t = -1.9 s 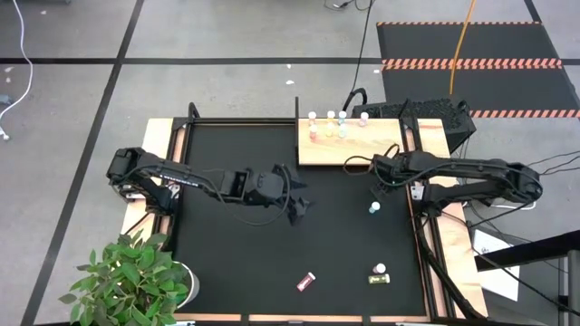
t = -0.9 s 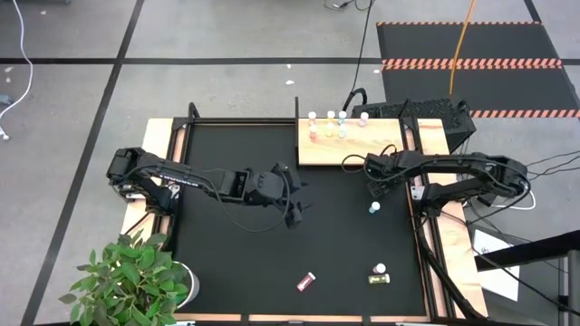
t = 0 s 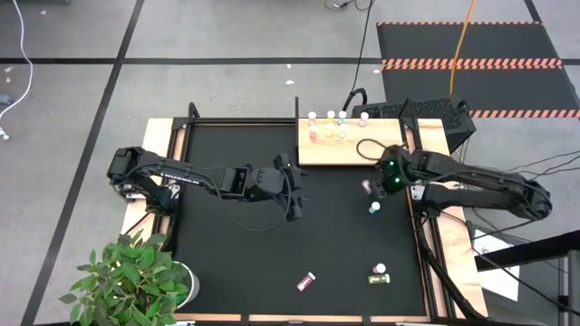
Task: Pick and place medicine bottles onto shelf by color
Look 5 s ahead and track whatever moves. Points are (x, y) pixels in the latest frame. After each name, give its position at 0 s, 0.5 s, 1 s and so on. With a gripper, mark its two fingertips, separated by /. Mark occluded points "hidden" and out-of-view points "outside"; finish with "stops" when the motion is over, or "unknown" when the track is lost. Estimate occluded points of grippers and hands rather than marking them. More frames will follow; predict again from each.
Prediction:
purple medicine bottle: (367, 187) (345, 188) (339, 197) (338, 192) (337, 187) (337, 177) (325, 186) (323, 189) (322, 191) (322, 190) (330, 183)
left gripper: (309, 174)/(309, 199) (316, 171)/(311, 201) (341, 180)/(333, 203) (338, 180)/(333, 197) (336, 179)/(333, 192) (336, 173)/(334, 182) (324, 182)/(322, 191) (323, 186)/(323, 195) (324, 187)/(324, 196) (324, 186)/(324, 195) (332, 179)/(332, 188)
right gripper: (367, 185)/(371, 193) (352, 188)/(348, 197) (345, 197)/(342, 205) (350, 188)/(348, 195) (355, 178)/(355, 185) (355, 165)/(357, 172) (355, 147)/(357, 157) (347, 147)/(347, 158) (348, 148)/(348, 159) (352, 148)/(352, 159) (367, 146)/(368, 160)

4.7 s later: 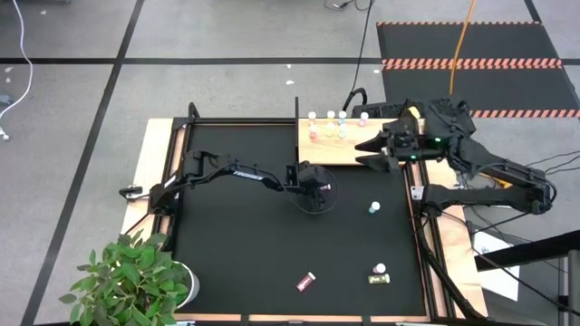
purple medicine bottle: (323, 188) (336, 177) (346, 165) (346, 163) (347, 163) (346, 155) (354, 139) (365, 122) (363, 128) (362, 131) (362, 132)
left gripper: (324, 184)/(324, 193) (338, 173)/(337, 182) (347, 161)/(345, 170) (348, 159)/(346, 168) (348, 160)/(346, 169) (346, 151)/(346, 163) (332, 131)/(335, 147) (313, 109)/(321, 128) (311, 110)/(319, 129) (309, 107)/(317, 125) (309, 106)/(317, 124)
right gripper: (354, 147)/(354, 159) (370, 145)/(372, 160) (362, 146)/(364, 164) (350, 152)/(352, 172) (347, 155)/(349, 169) (347, 149)/(347, 160) (353, 134)/(354, 143) (361, 119)/(365, 126) (359, 126)/(366, 130) (358, 128)/(366, 131) (358, 120)/(358, 129)

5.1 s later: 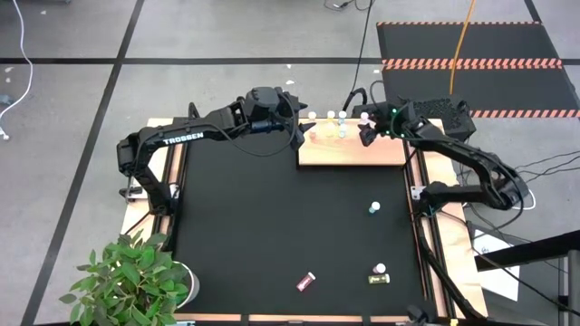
red medicine bottle: (306, 282) (306, 282) (306, 282) (306, 282) (306, 282) (306, 282) hidden hidden hidden (292, 272) (295, 265)
left gripper: (309, 106)/(317, 124) (308, 112)/(314, 131) (311, 130)/(318, 149) (316, 183)/(315, 202) (319, 252)/(307, 271) (312, 280)/(300, 287) (311, 286)/(299, 277) (308, 284)/(296, 278) (302, 280)/(291, 276) (297, 272)/(287, 270) (300, 264)/(290, 263)
right gripper: (358, 119)/(357, 129) (361, 110)/(366, 130) (361, 113)/(362, 132) (357, 136)/(361, 154) (351, 170)/(362, 187) (351, 190)/(362, 205) (354, 195)/(364, 209) (354, 195)/(364, 211) (355, 195)/(364, 210) (355, 191)/(363, 207) (353, 187)/(361, 203)

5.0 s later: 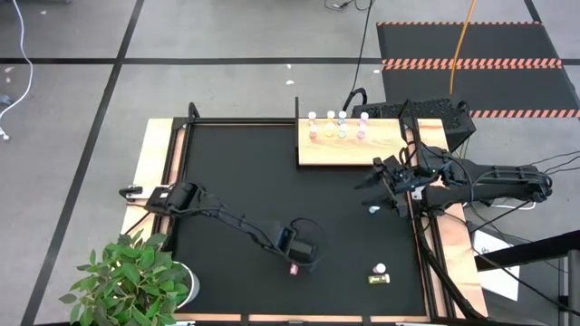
red medicine bottle: (295, 265) (311, 237) (328, 209) (345, 181) (345, 180) (345, 181) (342, 187) (340, 189) (337, 185) (335, 181) (333, 179)
left gripper: (300, 264)/(290, 263) (316, 235)/(308, 236) (332, 205)/(325, 209) (348, 175)/(343, 183) (348, 174)/(343, 182) (347, 174)/(342, 184) (341, 181)/(337, 197) (337, 184)/(333, 202) (336, 180)/(332, 195) (334, 176)/(330, 188) (333, 175)/(330, 184)
right gripper: (353, 187)/(361, 203) (352, 184)/(357, 200) (350, 181)/(354, 197) (349, 178)/(351, 194) (345, 180)/(347, 192) (342, 182)/(344, 192) (342, 187)/(342, 197) (341, 188)/(340, 197) (338, 184)/(338, 193) (336, 180)/(335, 188) (335, 178)/(334, 187)

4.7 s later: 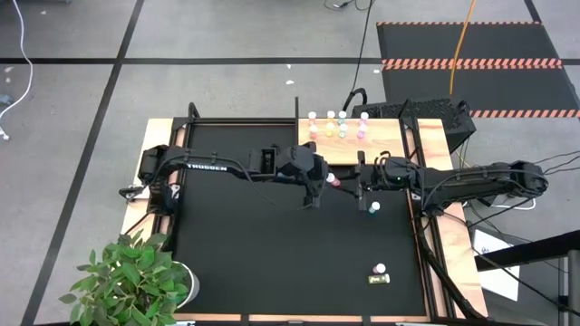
left gripper: (333, 175)/(330, 185) (333, 175)/(330, 183) (330, 165)/(327, 173) (325, 148)/(322, 156) (320, 132)/(317, 140) (320, 128)/(313, 132) (319, 137)/(310, 140) (317, 139)/(308, 142) (321, 144)/(312, 146) (327, 150)/(318, 153) (331, 159)/(323, 164)
right gripper: (335, 178)/(334, 187) (335, 178)/(334, 187) (338, 171)/(336, 181) (343, 160)/(339, 173) (348, 148)/(341, 164) (350, 141)/(342, 156) (351, 142)/(342, 155) (352, 142)/(343, 156) (347, 145)/(343, 161) (341, 149)/(342, 167) (339, 153)/(339, 169)

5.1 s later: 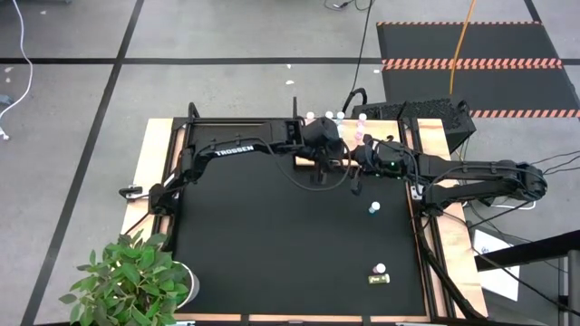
red medicine bottle: hidden (330, 163) (335, 163) (341, 162) (342, 160) (342, 157) stops
left gripper: (332, 161)/(324, 166) (333, 160)/(326, 168) (333, 157)/(331, 168) (338, 157)/(339, 167) stops

